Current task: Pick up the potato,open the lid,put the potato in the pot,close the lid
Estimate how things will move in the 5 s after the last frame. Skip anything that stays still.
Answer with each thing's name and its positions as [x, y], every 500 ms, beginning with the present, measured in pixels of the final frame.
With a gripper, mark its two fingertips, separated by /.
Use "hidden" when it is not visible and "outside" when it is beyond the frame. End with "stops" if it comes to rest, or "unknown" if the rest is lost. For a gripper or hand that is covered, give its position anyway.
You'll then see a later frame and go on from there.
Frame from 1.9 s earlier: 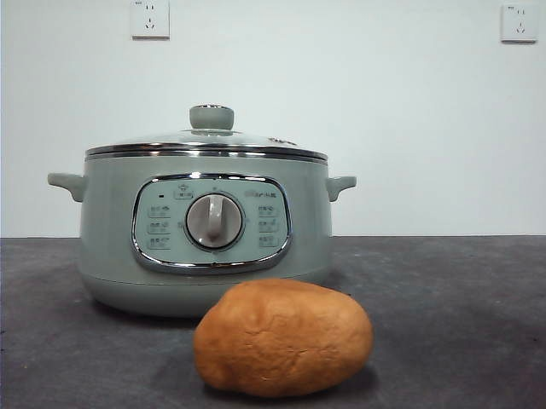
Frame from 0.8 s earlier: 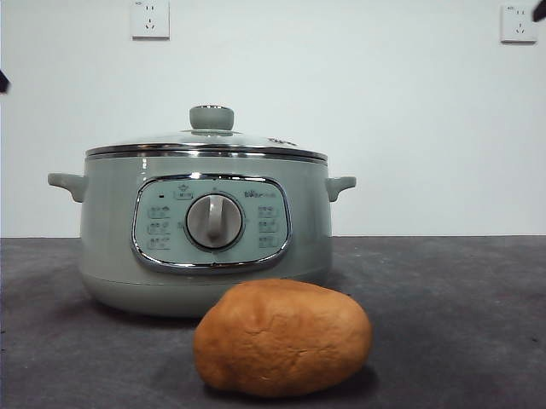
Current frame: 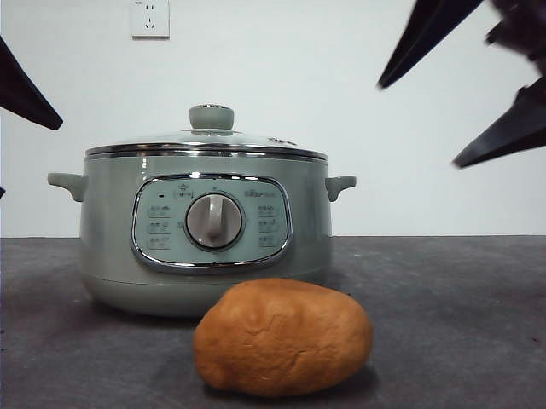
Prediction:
orange-brown potato: [282, 337] [282, 337] [282, 337] [290, 312] [341, 203] [409, 93] [423, 79] [382, 60] [304, 48] [206, 113] hidden
glass pot lid with knob: [206, 139] [206, 139] [206, 139] [206, 139] [206, 139] [206, 139] [206, 139] [198, 125] [153, 84] [48, 72] [8, 71]
left gripper: [59, 126]/[3, 192] [52, 86]/[0, 154] [47, 70]/[0, 141] [52, 52]/[3, 126] [122, 41]/[66, 103] [225, 78]/[165, 106] [246, 126]/[193, 131] [229, 110]/[188, 109] [185, 61]/[142, 61] [78, 52]/[35, 48] [38, 53]/[2, 48]
right gripper: [381, 86]/[456, 164] [311, 160]/[389, 204] [263, 301]/[352, 285] [249, 356]/[340, 310] [307, 229]/[399, 214] [363, 103]/[469, 121] [374, 88]/[484, 109] [332, 63]/[427, 103] [259, 46]/[333, 99] [172, 117]/[241, 142] [166, 202]/[237, 218]

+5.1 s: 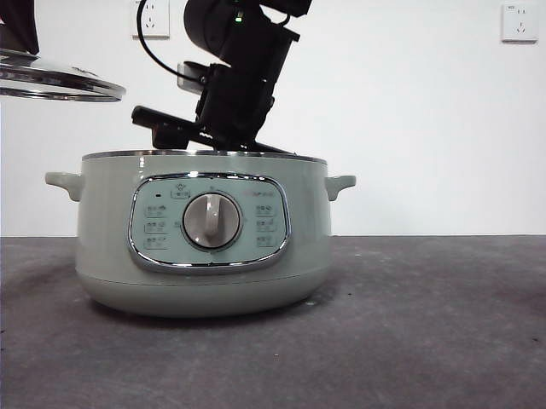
glass pot lid with knob: [4, 72] [9, 71] [33, 79] [120, 104] [178, 128] [202, 135] [206, 136] stops
left gripper: [35, 54]/[0, 49] [39, 54]/[0, 49] [66, 58]/[21, 55] [152, 79]/[105, 79] [211, 109]/[165, 109] [235, 120]/[189, 120] [237, 127]/[195, 127] [235, 123]/[194, 123] [220, 36]/[161, 55] outside outside
right gripper: [166, 213]/[239, 228] [147, 212]/[243, 231] [178, 82]/[269, 107] [276, 5]/[362, 25] outside outside outside outside outside outside outside

